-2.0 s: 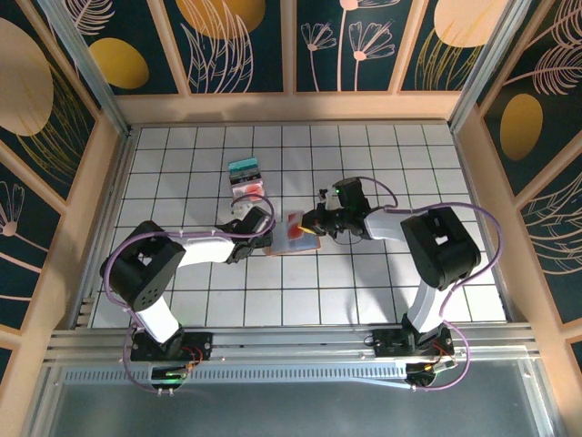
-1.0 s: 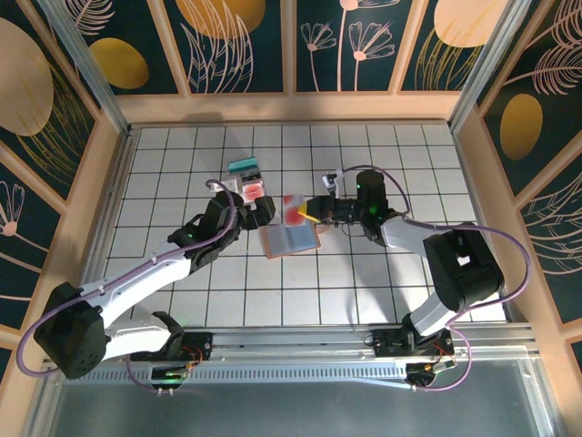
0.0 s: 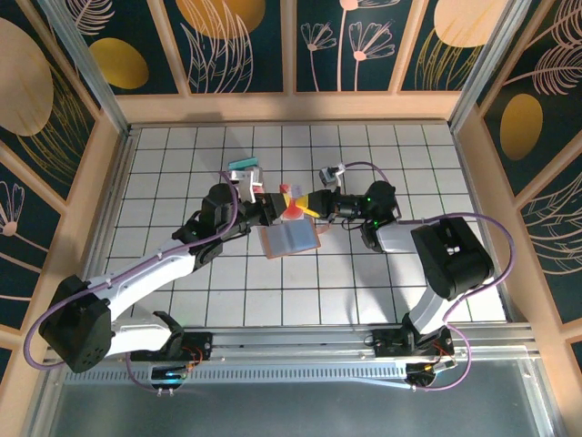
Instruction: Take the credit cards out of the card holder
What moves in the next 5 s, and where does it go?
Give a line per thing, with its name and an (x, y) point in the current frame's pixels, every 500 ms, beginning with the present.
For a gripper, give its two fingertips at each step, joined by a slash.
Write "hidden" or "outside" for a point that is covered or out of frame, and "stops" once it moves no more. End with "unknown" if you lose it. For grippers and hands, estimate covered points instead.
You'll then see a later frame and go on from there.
red and white credit card: (291, 202) (284, 198) (267, 184) (257, 172) (253, 174) (250, 180) (248, 186) (248, 187) (248, 188) stops
robot's left gripper: (285, 194)/(287, 194) (279, 190)/(279, 190) (264, 179)/(264, 179) (254, 166)/(254, 166) (252, 170)/(252, 170) (251, 172)/(251, 172) (251, 177)/(251, 177) (251, 180)/(251, 180) (252, 182)/(252, 182) (251, 183)/(252, 185) (252, 176)/(253, 180)
robot's right gripper: (297, 202)/(297, 202) (293, 191)/(297, 192) (307, 196)/(321, 198) (319, 187)/(346, 191) (338, 182)/(367, 187) (346, 182)/(376, 189) (349, 181)/(379, 189) stops

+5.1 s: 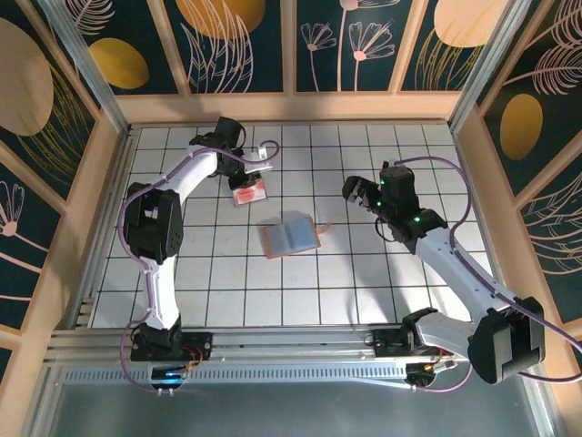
robot's left gripper: (252, 175)/(253, 179) (242, 151)/(250, 164) (205, 149)/(237, 161) (170, 183)/(204, 175) (169, 184)/(202, 174) (168, 183)/(202, 173) (167, 183)/(201, 172) (167, 186)/(201, 175) (164, 192)/(197, 180) (152, 213)/(184, 198) (144, 216)/(176, 201)
robot's right gripper: (350, 182)/(380, 191) (329, 194)/(359, 197) (292, 217)/(318, 211) (271, 239)/(287, 231) (270, 246)/(284, 238) (276, 240)/(286, 235) (294, 231)/(312, 227) (289, 236)/(308, 232) (282, 237)/(302, 234) (320, 209)/(346, 209) (377, 189)/(410, 197)

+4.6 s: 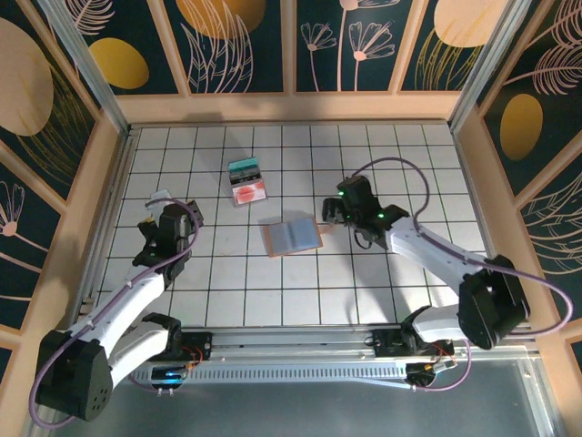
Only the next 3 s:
robot's left gripper: (151, 218)/(183, 202) (142, 215)/(174, 200) (147, 207)/(180, 197) (157, 206)/(189, 200) (148, 200)/(180, 191) stops
robot's right gripper: (330, 204)/(359, 205) (381, 187)/(415, 196) (403, 191)/(437, 201) (408, 194)/(441, 202) (401, 199)/(432, 204) (394, 195)/(424, 197) (388, 194)/(418, 193)

